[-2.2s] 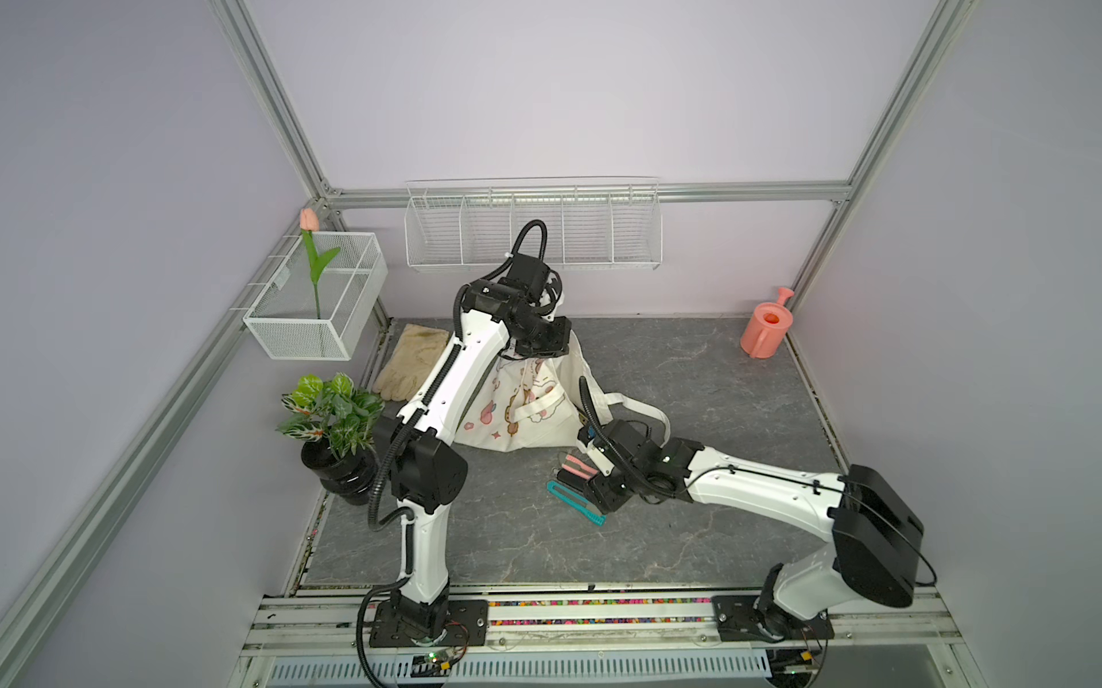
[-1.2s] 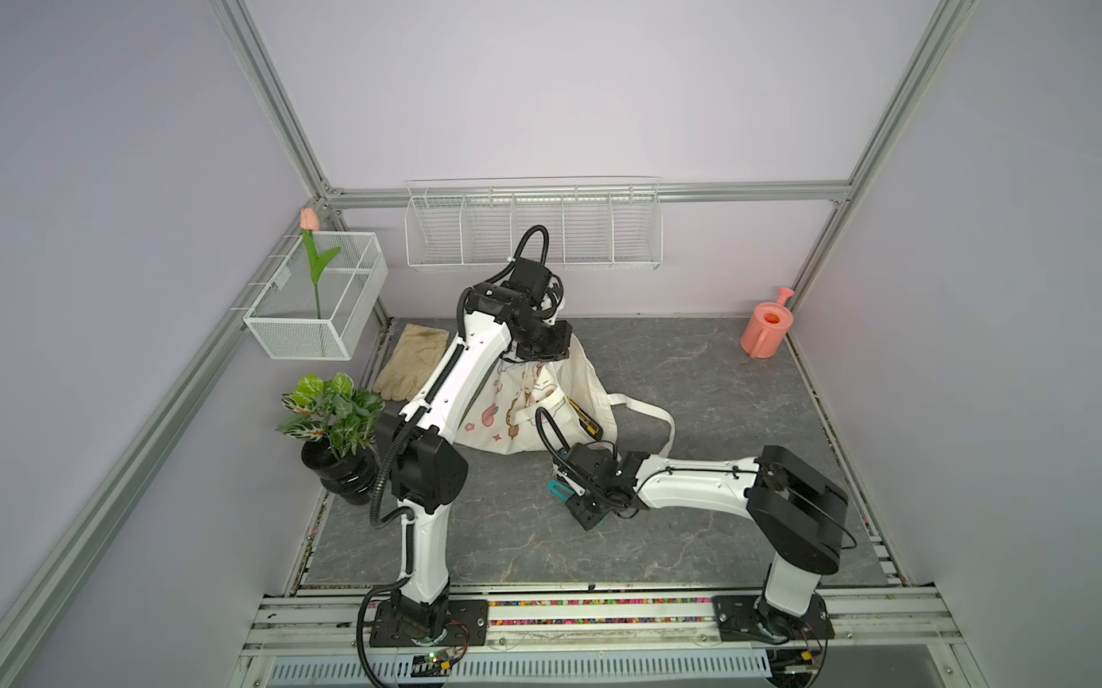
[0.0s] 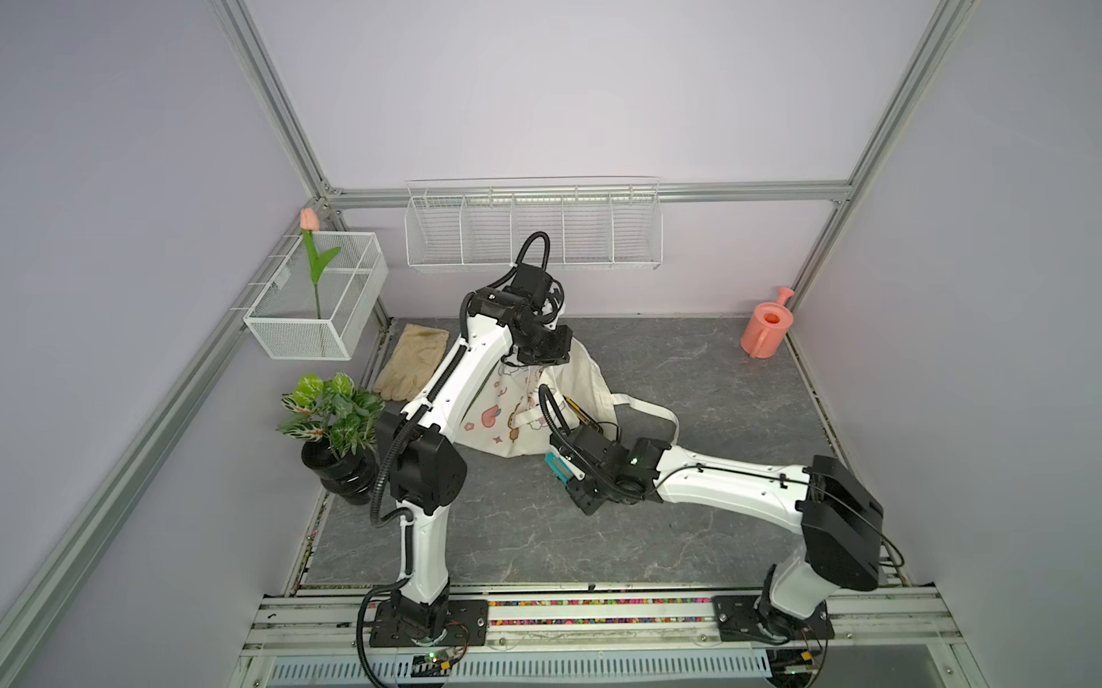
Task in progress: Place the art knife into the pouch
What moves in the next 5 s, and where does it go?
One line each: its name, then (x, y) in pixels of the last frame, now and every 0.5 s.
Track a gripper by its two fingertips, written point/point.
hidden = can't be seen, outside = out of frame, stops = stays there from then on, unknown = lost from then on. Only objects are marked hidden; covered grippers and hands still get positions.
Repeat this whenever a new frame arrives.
teal art knife: (570, 480) (586, 454) (602, 431) (594, 416) hidden hidden hidden hidden hidden hidden hidden
robot's right gripper: (573, 491)/(582, 482) (589, 464)/(599, 456) (604, 444)/(614, 437) (588, 420)/(597, 414) (572, 416)/(582, 412) (556, 415)/(574, 409) (568, 404)/(589, 397) (589, 454)/(610, 442) (581, 480)/(598, 468) (581, 489)/(596, 480) (579, 496)/(593, 487)

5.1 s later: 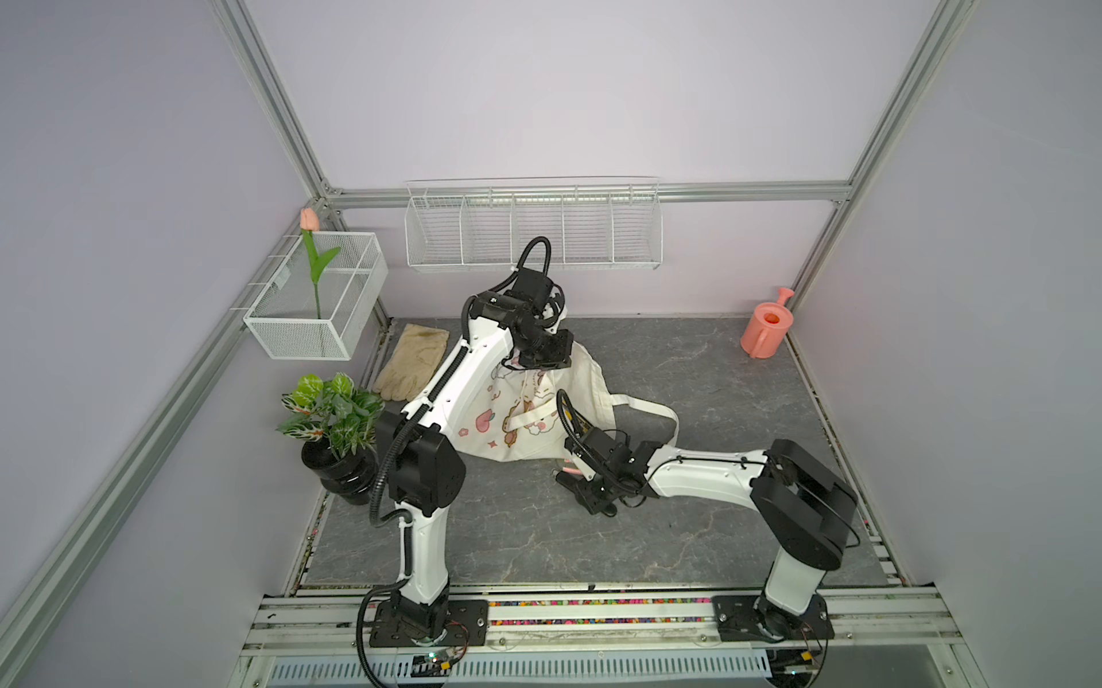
black art knife: (585, 494) (585, 499) (594, 497) (610, 471) (621, 438) (596, 413) (586, 408) (579, 404) hidden hidden hidden
robot's right gripper: (578, 501)/(592, 490) (576, 503)/(588, 493) (587, 505)/(597, 496) (607, 473)/(618, 464) (616, 441)/(628, 434) (585, 415)/(596, 410) (572, 405)/(583, 402) (562, 406)/(573, 404) (551, 407)/(562, 406) (554, 411)/(570, 410) (587, 420)/(613, 413)

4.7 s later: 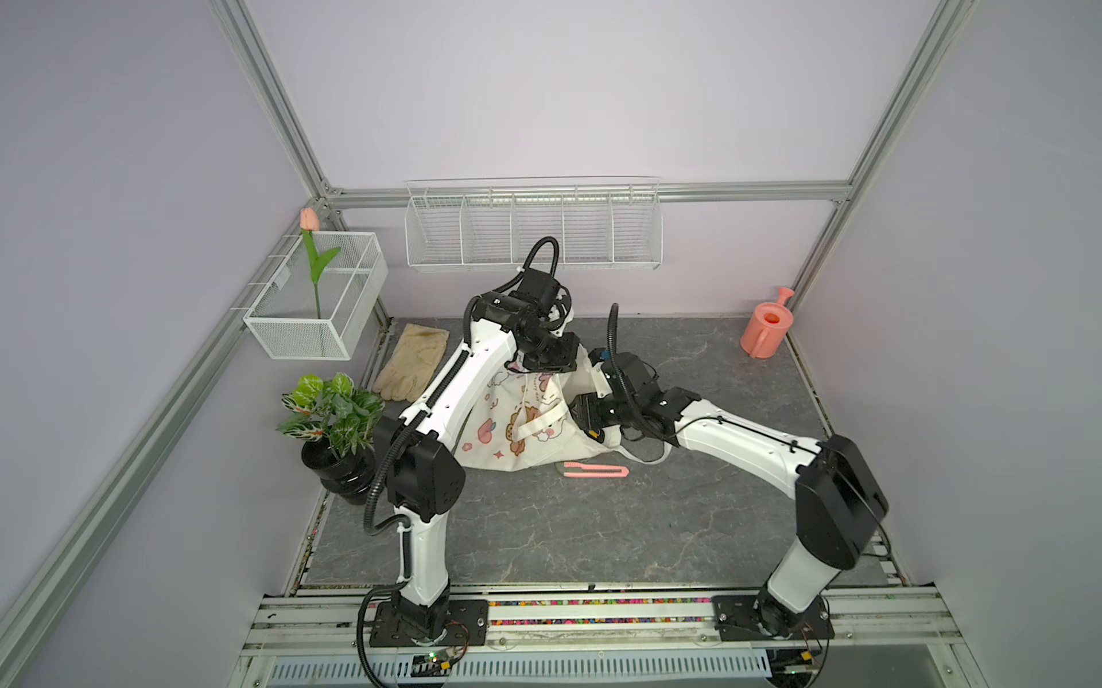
pink art knife: (594, 470) (594, 470) (594, 470) (593, 470) (589, 471) (590, 478) (593, 485) (608, 486) (620, 463) (610, 434) (594, 428)
robot's right gripper: (567, 411)/(589, 407) (597, 433)/(623, 426) (604, 466)/(636, 454) (593, 479)/(621, 466) (581, 475)/(608, 461) (578, 489)/(598, 476) (587, 490)/(596, 484) (611, 500)/(620, 494) (623, 485)/(633, 478) (598, 427)/(609, 423) (566, 422)/(585, 417)

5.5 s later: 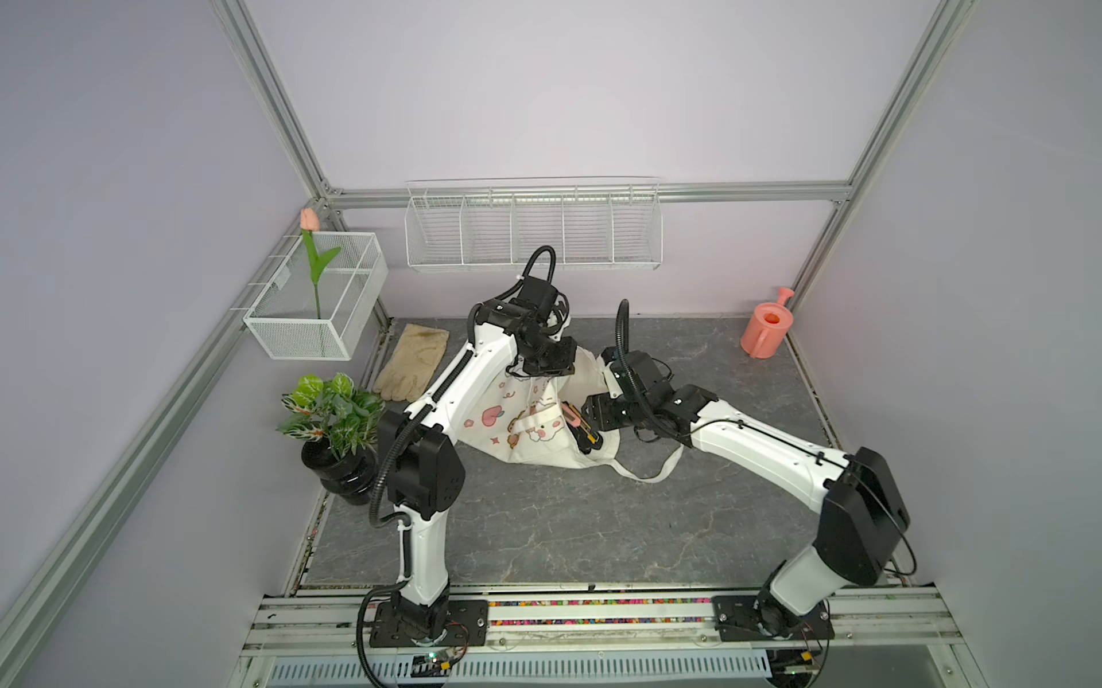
cream printed cloth pouch: (539, 415) (539, 415) (539, 415) (541, 415) (563, 401) (585, 388) (608, 375) (596, 391) (595, 397) (604, 409) (623, 419)
robot's left gripper: (572, 372)/(573, 372) (572, 370)/(573, 370) (572, 370)/(573, 370) (572, 370)/(573, 370) (571, 366)/(572, 366) (569, 350)/(570, 350) (572, 342)/(573, 341) (571, 354)/(572, 353) (574, 368)/(576, 368) (589, 362)/(590, 362) (607, 376)/(629, 373)
robot's right gripper: (583, 411)/(609, 406) (612, 436)/(637, 433) (606, 439)/(625, 440) (608, 439)/(610, 439) (622, 401)/(623, 401) (624, 373)/(626, 372) (631, 344)/(633, 344) (618, 350)/(620, 349) (614, 355)/(616, 355) (631, 386)/(633, 386) (671, 393)/(683, 395)

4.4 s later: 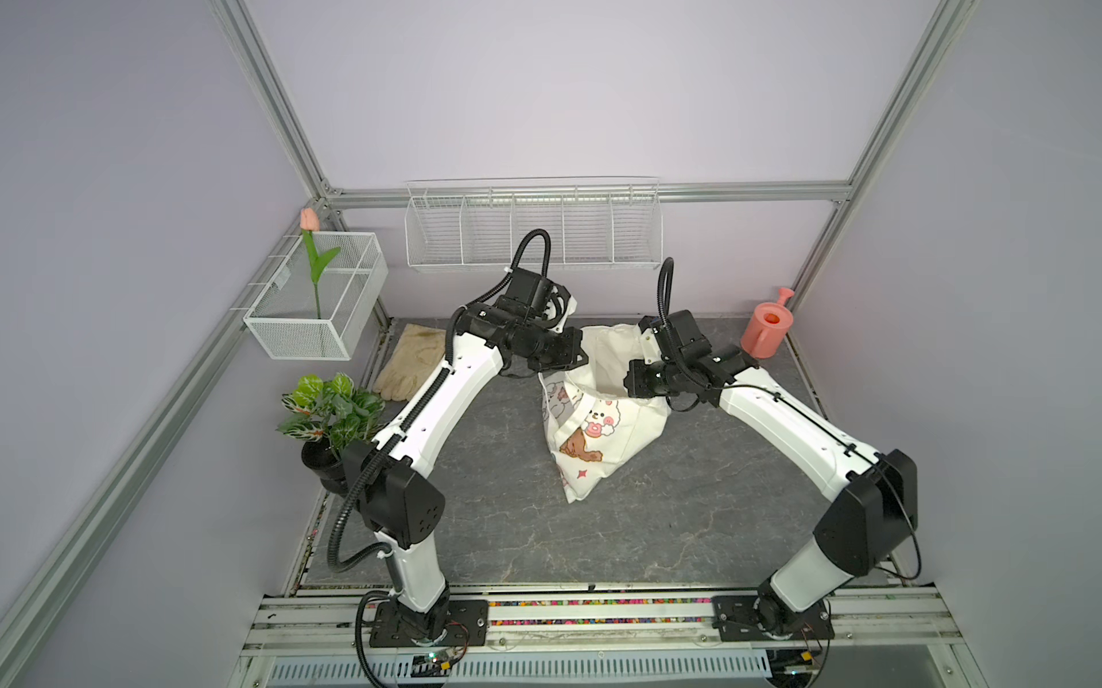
cream printed cloth pouch: (601, 408) (622, 418) (628, 428) stops
robot's left gripper: (585, 361)/(587, 361) (608, 379)/(628, 376) (558, 360)/(583, 360) (431, 428)/(472, 419) (403, 441)/(450, 422) (399, 446)/(444, 430) (415, 418)/(459, 409) stops
robot's right gripper: (625, 382)/(627, 382) (669, 394)/(678, 395) (692, 387)/(735, 393) (729, 434)/(772, 437) (730, 426)/(770, 430) (726, 412)/(766, 415) stops

